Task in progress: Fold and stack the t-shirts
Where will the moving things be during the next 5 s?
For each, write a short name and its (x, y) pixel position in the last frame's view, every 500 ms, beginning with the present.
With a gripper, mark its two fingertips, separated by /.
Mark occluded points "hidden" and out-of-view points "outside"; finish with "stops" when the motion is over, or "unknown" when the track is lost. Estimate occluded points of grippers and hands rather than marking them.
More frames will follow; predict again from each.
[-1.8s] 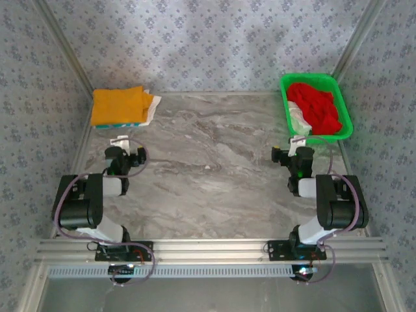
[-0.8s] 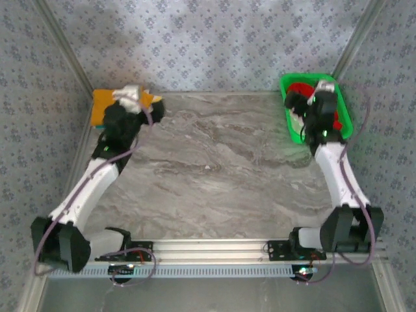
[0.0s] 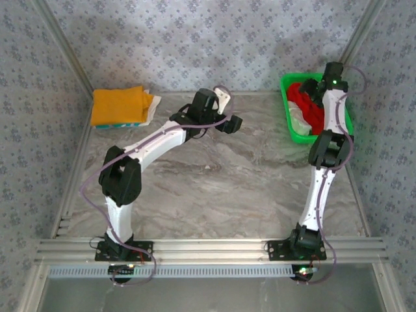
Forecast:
red t-shirt: (315, 108) (313, 107) (309, 79) (272, 54) (228, 134) (216, 155) (216, 155) (213, 153) (203, 156) (197, 158) (196, 160)
robot's left gripper: (209, 104)/(230, 112) (207, 112)/(227, 120) (197, 104)/(220, 109) (176, 99)/(201, 103) (141, 118)/(168, 118) (165, 144)/(187, 150) (195, 149)/(201, 151) (180, 136)/(180, 136) (143, 132)/(143, 132) (135, 139)/(135, 139) (120, 141)/(120, 141)
robot's right gripper: (302, 87)/(314, 97) (301, 89)/(301, 89) (308, 39)/(309, 39) (282, 6)/(283, 6) (226, 71)/(243, 73) (239, 123)/(254, 126) (242, 159)/(254, 163) (244, 157)/(245, 157) (250, 149)/(259, 153) (234, 165)/(239, 168) (250, 149)/(250, 150)

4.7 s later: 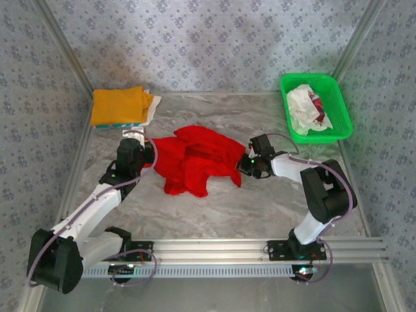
red t-shirt: (196, 159) (196, 160) (196, 162) (202, 163) (210, 164) (210, 164) (209, 164) (205, 159) (212, 161) stops
robot's left gripper: (131, 140)/(131, 140) (113, 137)/(113, 137) (85, 132)/(85, 132) (121, 113)/(121, 113) (125, 117)/(140, 112) (147, 156)/(163, 152) (151, 165)/(166, 158) (138, 166)/(153, 157) (132, 157)/(148, 150) (140, 132)/(155, 127) (148, 132)/(160, 129)
robot's right gripper: (235, 167)/(236, 167) (263, 143)/(263, 143) (294, 134)/(294, 134) (285, 149)/(285, 149) (270, 135)/(281, 139) (208, 115)/(221, 113) (211, 117)/(211, 116) (248, 97)/(248, 97) (256, 90)/(265, 93) (246, 107)/(256, 110) (253, 119)/(262, 121)

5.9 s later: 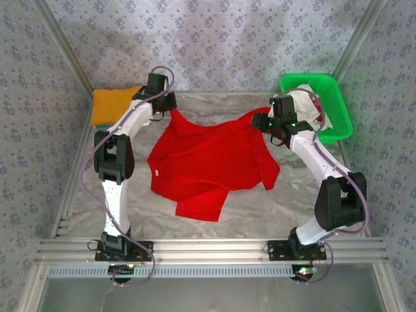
red t-shirt: (212, 160) (211, 158) (211, 157) (211, 157) (210, 157) (204, 156) (195, 154) (194, 154) (193, 154) (198, 156) (206, 161)
robot's left gripper: (160, 101)/(160, 101) (162, 81)/(174, 75) (134, 58)/(152, 54) (142, 131)/(162, 133) (154, 167)/(168, 163) (144, 153)/(157, 145) (130, 139)/(145, 131) (144, 165)/(161, 160) (157, 181)/(173, 178) (155, 182)/(172, 178) (148, 188)/(165, 183)
robot's right gripper: (253, 118)/(263, 121) (257, 118)/(267, 121) (253, 132)/(263, 134) (252, 142)/(262, 143) (247, 142)/(258, 142) (266, 142)/(266, 142) (248, 137)/(253, 138) (232, 159)/(244, 159) (236, 165)/(239, 165) (265, 161)/(266, 161) (281, 177)/(289, 180)

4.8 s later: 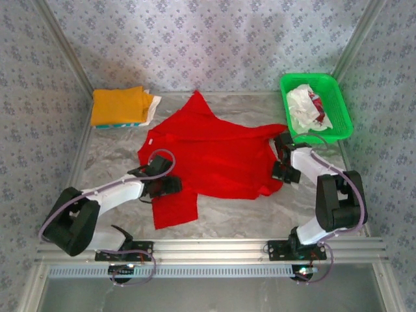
red t-shirt: (207, 160) (204, 164) (201, 166) (199, 165) (194, 161) (192, 160) stops
robot's left gripper: (150, 185)/(167, 181) (138, 197)/(156, 193) (135, 163)/(154, 157) (135, 153)/(150, 146) (121, 157)/(135, 147) (121, 157)/(135, 147) (122, 156)/(137, 147) (123, 156)/(138, 146) (124, 155)/(138, 145) (124, 156)/(140, 146) (157, 118)/(174, 116)
robot's right gripper: (281, 178)/(282, 179) (263, 163)/(276, 165) (246, 167)/(259, 169) (254, 163)/(254, 163) (250, 147)/(251, 147) (267, 161)/(268, 161) (236, 159)/(247, 158) (243, 170)/(245, 170) (266, 172)/(266, 172) (245, 136)/(254, 138) (236, 127)/(238, 127)

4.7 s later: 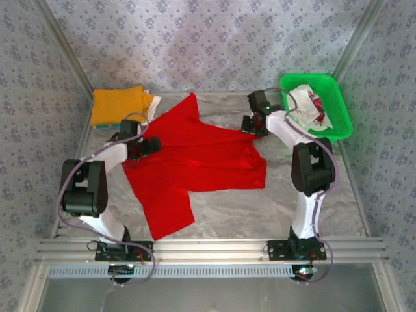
robot's left gripper: (131, 153)/(148, 145) (169, 129)/(185, 128) (158, 139)/(175, 138) (148, 159)/(166, 156) (128, 204)/(145, 195) (142, 223)/(159, 213) (146, 224)/(156, 218) (151, 211)/(151, 211) (146, 205)/(146, 205) (136, 202)/(136, 202) (128, 192)/(128, 192)
robot's right gripper: (243, 128)/(249, 130) (234, 129)/(236, 130) (231, 108)/(232, 109) (238, 104)/(243, 106) (250, 165)/(260, 166) (251, 161)/(262, 162) (255, 157)/(265, 158) (258, 164)/(272, 168) (253, 182)/(266, 185) (248, 184)/(261, 185) (257, 181)/(258, 181)

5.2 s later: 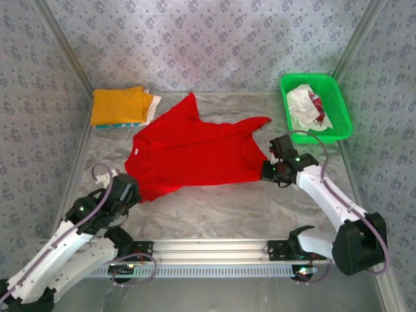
red t-shirt: (194, 152) (192, 148) (201, 151) (205, 161) (210, 158) (210, 154) (210, 154) (210, 154) stops
robot's left gripper: (120, 183)/(120, 183) (92, 139)/(92, 139) (21, 90)/(21, 90) (80, 81)/(80, 81) (144, 82)/(147, 83) (129, 60)/(152, 58) (130, 143)/(149, 138) (144, 162)/(161, 156) (139, 164)/(155, 155) (125, 167)/(142, 157) (134, 198)/(152, 188)
robot's right gripper: (263, 173)/(263, 173) (280, 131)/(281, 131) (324, 110)/(324, 110) (292, 105)/(292, 105) (264, 105)/(268, 107) (263, 74)/(273, 79) (256, 124)/(262, 126) (258, 113)/(258, 113) (258, 102)/(259, 103) (254, 98)/(256, 99) (267, 164)/(272, 165)

